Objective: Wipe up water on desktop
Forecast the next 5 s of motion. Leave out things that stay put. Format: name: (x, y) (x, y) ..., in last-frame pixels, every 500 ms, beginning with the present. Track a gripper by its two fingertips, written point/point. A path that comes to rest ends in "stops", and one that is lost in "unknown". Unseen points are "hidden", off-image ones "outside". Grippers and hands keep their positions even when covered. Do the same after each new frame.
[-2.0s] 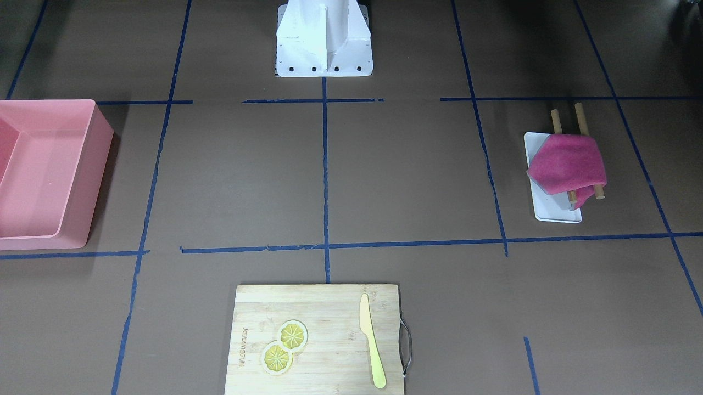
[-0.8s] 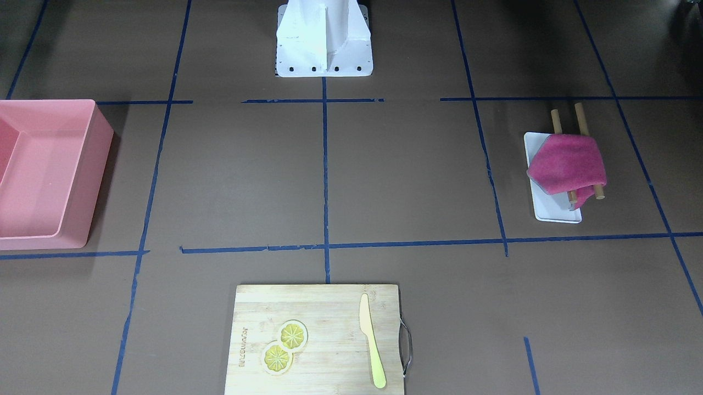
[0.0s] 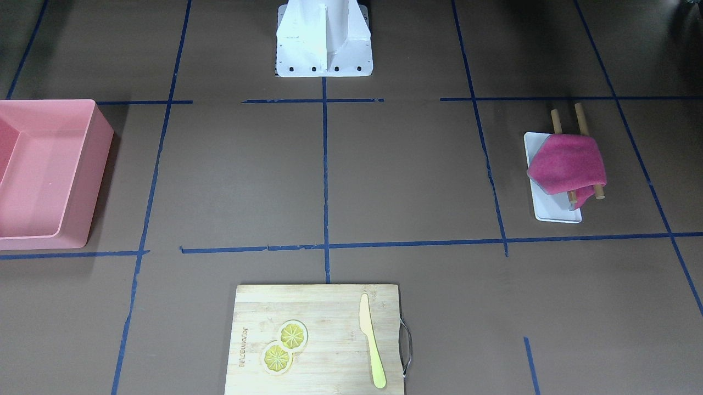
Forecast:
pink cloth: (568, 166) (568, 166) (568, 166) (568, 166) (568, 166) (570, 165) (572, 165) (576, 164) (585, 162) (593, 160) (517, 164)
robot's left gripper: outside outside/(699, 142) (658, 158)/(626, 153) (626, 159)/(596, 154) (614, 160)/(587, 156) (605, 161)/(588, 159) (597, 161)/(596, 161) (608, 157)/(607, 157) (629, 144)/(629, 144) (622, 146)/(622, 146) (541, 151)/(541, 151)
robot's right gripper: outside outside outside outside outside outside outside outside outside outside (133, 182)/(83, 207)

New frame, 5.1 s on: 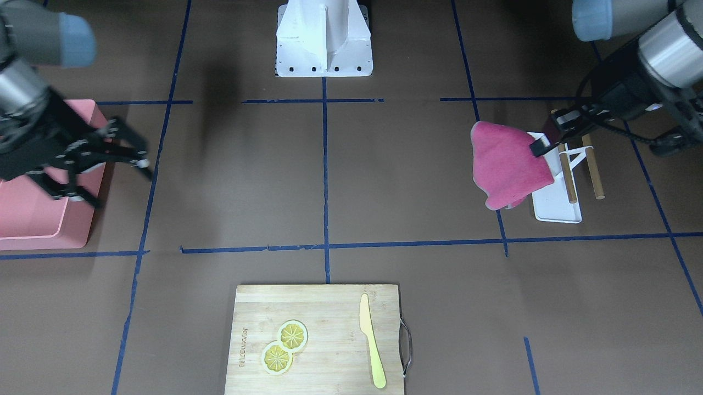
pink cloth: (509, 165) (453, 167) (398, 169) (352, 169) (341, 163) (333, 159) (336, 160) (341, 162) (331, 157) (321, 151) (315, 150)
robot's left gripper: (534, 152)/(534, 152) (479, 174)/(479, 174) (403, 174)/(403, 174) (360, 158)/(360, 158) (343, 148)/(343, 148) (341, 148)/(340, 148) (341, 149)/(341, 150) (342, 149)/(341, 150) (342, 149)/(341, 149) (349, 145)/(334, 148) (364, 140)/(327, 148)
robot's right gripper: (151, 179)/(102, 205) (290, 148)/(248, 175) (335, 122)/(298, 150) (339, 118)/(303, 146) (340, 117)/(305, 145) (340, 118)/(308, 144) (340, 119)/(311, 142) (330, 132)/(327, 134) (329, 131)/(328, 132) (329, 128)/(328, 129) (328, 126)/(327, 126)

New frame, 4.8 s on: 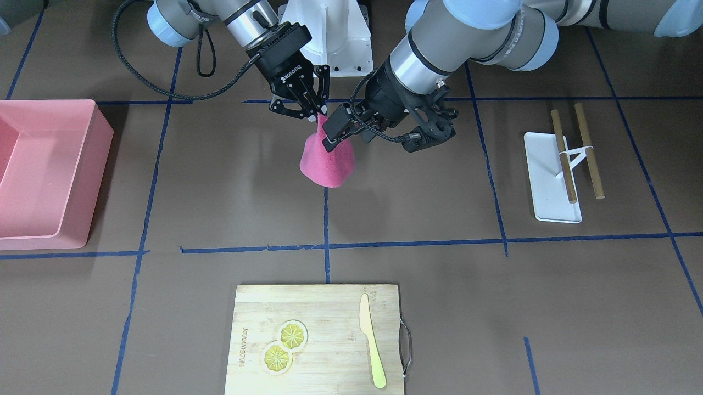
pink cloth: (327, 156) (300, 142) (273, 130) (265, 143) (258, 157) (247, 171) (225, 190) (204, 209) (214, 210) (242, 174) (261, 148)
robot's left gripper: (360, 141)/(328, 148) (367, 141)/(331, 150) (407, 144)/(369, 151) (464, 140)/(420, 143) (513, 139)/(467, 139) (528, 141)/(483, 141) (535, 137)/(490, 138) (537, 135)/(492, 136) (544, 137)/(499, 139) (553, 140)/(508, 141) (555, 139)/(509, 141)
robot's right gripper: (328, 127)/(327, 128) (320, 120)/(319, 120) (275, 104)/(274, 104) (241, 101)/(240, 102) (240, 122)/(238, 122) (229, 159)/(228, 159) (196, 191)/(195, 191) (160, 214)/(159, 214) (198, 192)/(197, 192) (243, 144)/(242, 144) (263, 110)/(262, 110)

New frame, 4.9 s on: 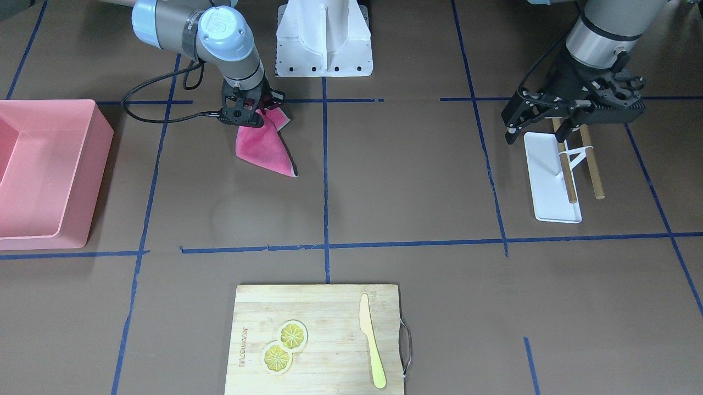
pink cloth: (265, 144) (242, 165) (219, 187) (196, 209) (132, 197) (63, 182) (2, 170) (14, 183) (26, 195) (31, 201) (31, 201)
robot's left gripper: (555, 140)/(509, 141) (554, 138)/(509, 140) (554, 138)/(508, 140) (554, 139)/(509, 141) (555, 141)/(510, 143) (580, 142)/(533, 143) (678, 140)/(627, 137) outside/(695, 132) outside outside outside
robot's right gripper: (264, 110)/(263, 110) (245, 131)/(244, 131) (202, 173)/(201, 173) (163, 196)/(162, 196) (113, 170)/(112, 170) outside outside outside outside outside outside

